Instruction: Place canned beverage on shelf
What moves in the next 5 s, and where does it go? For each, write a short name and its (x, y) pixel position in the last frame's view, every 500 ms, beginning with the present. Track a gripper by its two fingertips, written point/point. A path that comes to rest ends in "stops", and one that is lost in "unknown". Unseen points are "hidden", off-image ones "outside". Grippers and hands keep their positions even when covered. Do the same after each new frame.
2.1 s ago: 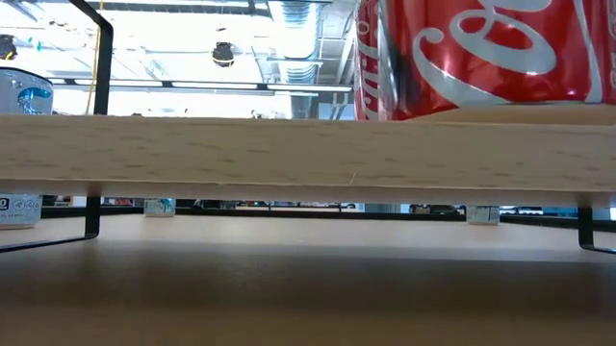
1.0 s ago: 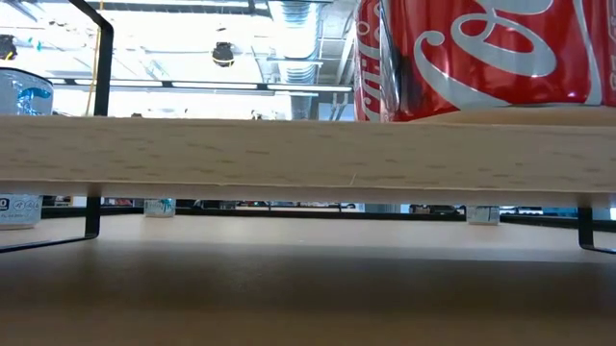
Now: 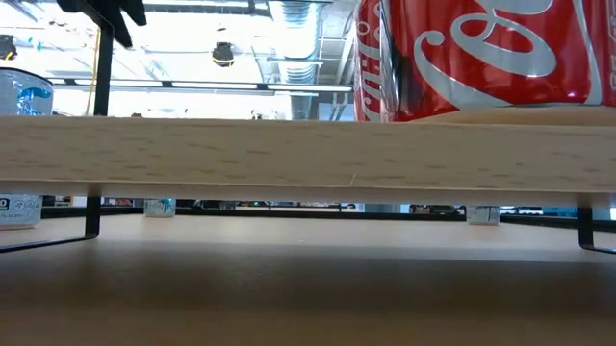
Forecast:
white and blue slim can: (13, 149) (13, 149) (13, 149) (15, 150) (24, 152) (34, 161) (62, 196) (114, 207) (125, 208) (125, 208) (138, 200)
left gripper: (129, 48)/(143, 25) (101, 71)/(131, 59) (73, 89)/(85, 83) (49, 89)/(57, 83) (20, 102)/(31, 95) (41, 101)/(49, 94) (85, 78)/(93, 73) (105, 99)/(127, 98) (169, 133)/(186, 127) (169, 175)/(182, 169) (166, 203)/(178, 197)

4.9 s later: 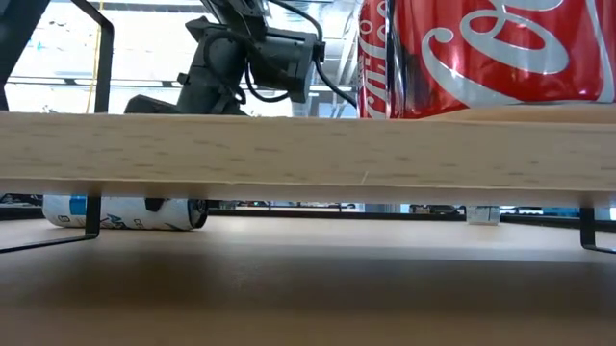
white and blue slim can: (125, 208) (191, 171) (260, 128) (282, 133) (292, 141) (287, 159) (284, 169) stops
left gripper: (153, 211)/(166, 206) (218, 167)/(228, 161) (288, 105)/(280, 98) (301, 106)/(295, 100) (309, 115)/(303, 109) (310, 116)/(303, 115) (310, 113)/(302, 115) (304, 111)/(319, 97) (300, 106)/(318, 92) (275, 86)/(303, 64) (283, 111)/(313, 86)

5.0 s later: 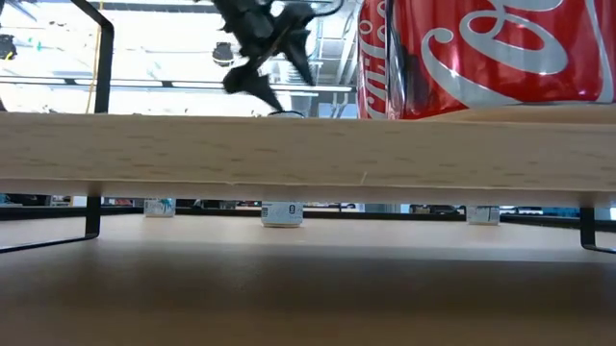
white and blue slim can: (284, 169) (284, 169) (284, 169) (288, 168) (283, 169) (282, 169) (282, 169) (282, 169) (282, 169) (277, 144) (271, 111)
left gripper: (283, 111)/(313, 86) (280, 94)/(313, 82) (268, 116)/(302, 113) (272, 117)/(308, 115) (273, 115)/(308, 110) (282, 108)/(316, 98) (293, 104)/(327, 89) (292, 108)/(326, 92) (274, 118)/(309, 115) (266, 98)/(298, 99) (260, 70)/(288, 74)

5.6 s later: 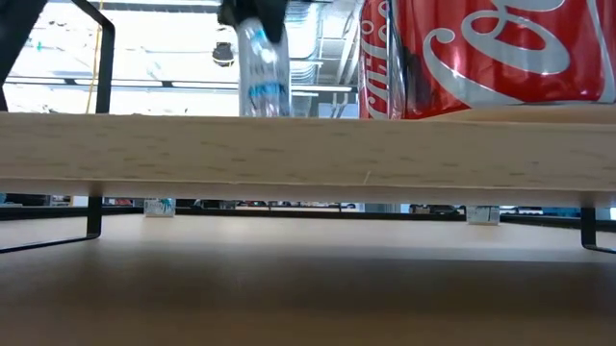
white and blue slim can: (264, 73) (252, 32) (276, 24) (237, 4) (249, 0) (236, 0) (223, 0) (197, 0) (206, 0) (207, 0) (233, 0)

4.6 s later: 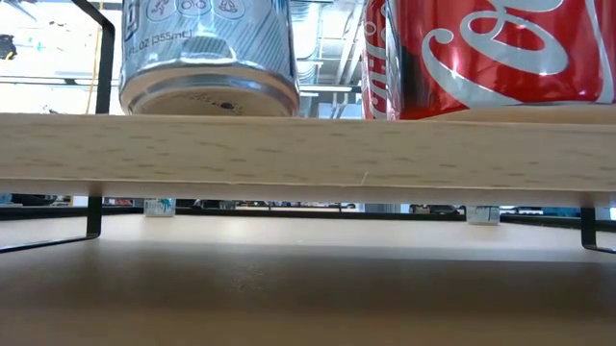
white and blue slim can: (207, 0) (240, 0) (223, 3) (215, 5) (211, 5) (215, 9) stops

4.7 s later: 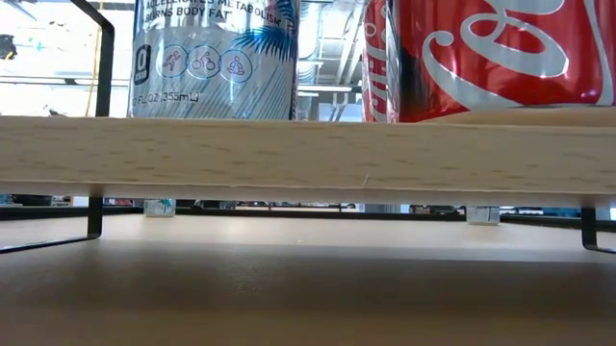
white and blue slim can: (484, 181) (484, 181) (484, 181) (484, 181) (484, 181) hidden hidden hidden hidden hidden (327, 58)

